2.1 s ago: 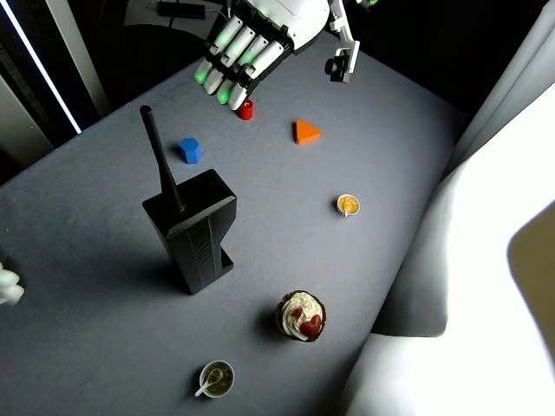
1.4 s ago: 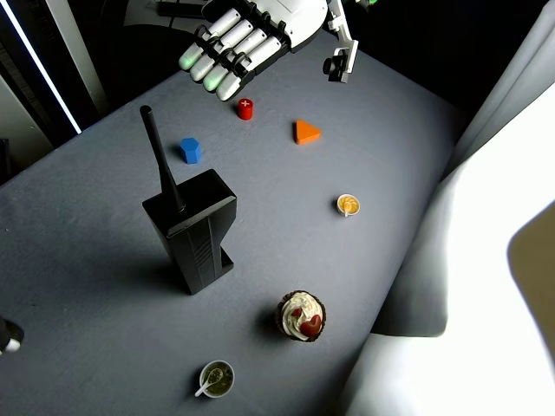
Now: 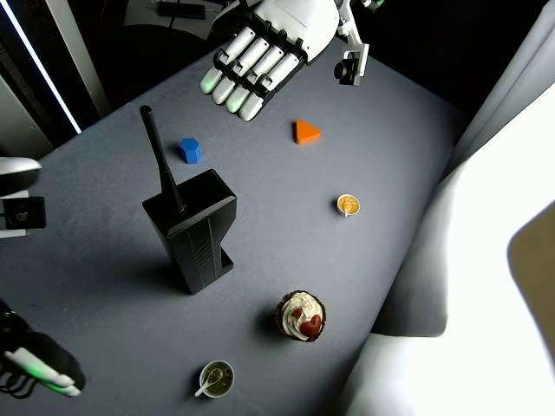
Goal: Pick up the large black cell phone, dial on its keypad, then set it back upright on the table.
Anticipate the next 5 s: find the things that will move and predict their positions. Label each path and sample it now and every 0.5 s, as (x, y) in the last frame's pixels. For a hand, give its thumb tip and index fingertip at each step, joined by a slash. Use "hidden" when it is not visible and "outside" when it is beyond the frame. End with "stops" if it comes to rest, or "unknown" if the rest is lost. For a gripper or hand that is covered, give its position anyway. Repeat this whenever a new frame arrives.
large black cell phone: (193, 224) (193, 224) (193, 224) (193, 224) (193, 224) (193, 223) (190, 212) (175, 192) (165, 150) (166, 115) (166, 103)
left robot hand: (39, 168)/(82, 383) (101, 157)/(149, 335) (134, 153)/(187, 309) (160, 156)/(214, 291) (181, 172)/(232, 287) (196, 182)/(242, 271) (190, 169)/(233, 214) (162, 145)/(221, 189) (135, 94)/(220, 140) (134, 60)/(224, 96) (135, 47)/(225, 79)
right robot hand: (214, 30)/(204, 91) (216, 32)/(211, 95) (225, 31)/(223, 94) (234, 30)/(234, 92) (235, 29)/(235, 91) (236, 28)/(235, 90) (237, 32)/(235, 94) (240, 38)/(232, 93) (267, 52)/(233, 92) (267, 60)/(220, 116) (261, 62)/(212, 130)

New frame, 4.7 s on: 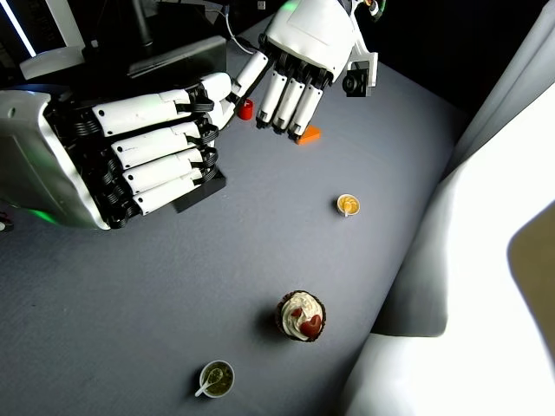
large black cell phone: (167, 102) (165, 103) (165, 103) (165, 100) (161, 110) (152, 139) (147, 167) (156, 192) (164, 204) (153, 208) (146, 218)
left robot hand: (137, 47)/(226, 79) (134, 47)/(224, 78) (133, 46)/(224, 77) (134, 43)/(224, 75) (129, 53)/(219, 86) (118, 82)/(209, 119) (114, 112)/(201, 151) (132, 143)/(206, 183) (146, 162)/(212, 197) (127, 168)/(199, 195) (117, 180)/(190, 205)
right robot hand: (263, 62)/(213, 128) (260, 61)/(212, 130) (291, 70)/(250, 139) (292, 78)/(248, 151) (260, 73)/(207, 141) (261, 62)/(206, 107) (267, 54)/(214, 81) (291, 57)/(260, 93) (310, 65)/(294, 108) (343, 80)/(335, 136) (328, 75)/(318, 125)

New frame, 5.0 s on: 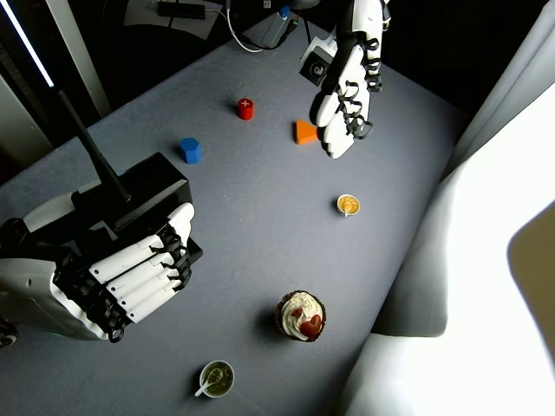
large black cell phone: (146, 218) (144, 220) (143, 221) (142, 222) (139, 226) (138, 225) (139, 231) (141, 233) (142, 237) (143, 242) (143, 243)
left robot hand: (117, 180)/(190, 205) (116, 184)/(189, 206) (115, 186)/(187, 207) (115, 187)/(185, 208) (111, 192)/(182, 211) (109, 191)/(181, 210) (108, 195)/(190, 216) (109, 198)/(199, 230) (111, 193)/(200, 244) (114, 187)/(199, 260) (67, 164)/(188, 277)
right robot hand: (328, 75)/(318, 125) (322, 71)/(306, 123) (318, 69)/(298, 121) (317, 67)/(299, 118) (318, 66)/(301, 116) (318, 66)/(301, 116) (318, 66)/(302, 117) (318, 67)/(302, 118) (318, 67)/(302, 119) (317, 68)/(300, 120) (314, 70)/(297, 121)

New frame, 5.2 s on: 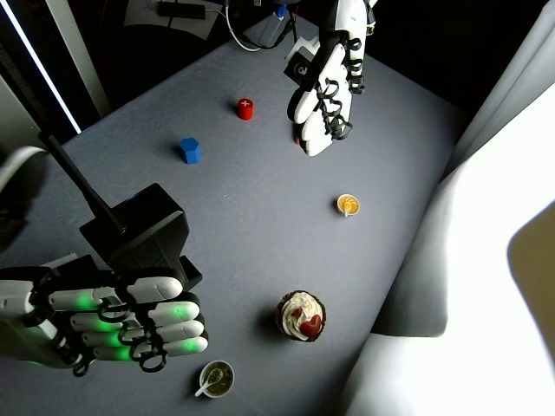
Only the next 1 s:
left robot hand: (43, 153)/(182, 284) (0, 186)/(126, 309) outside

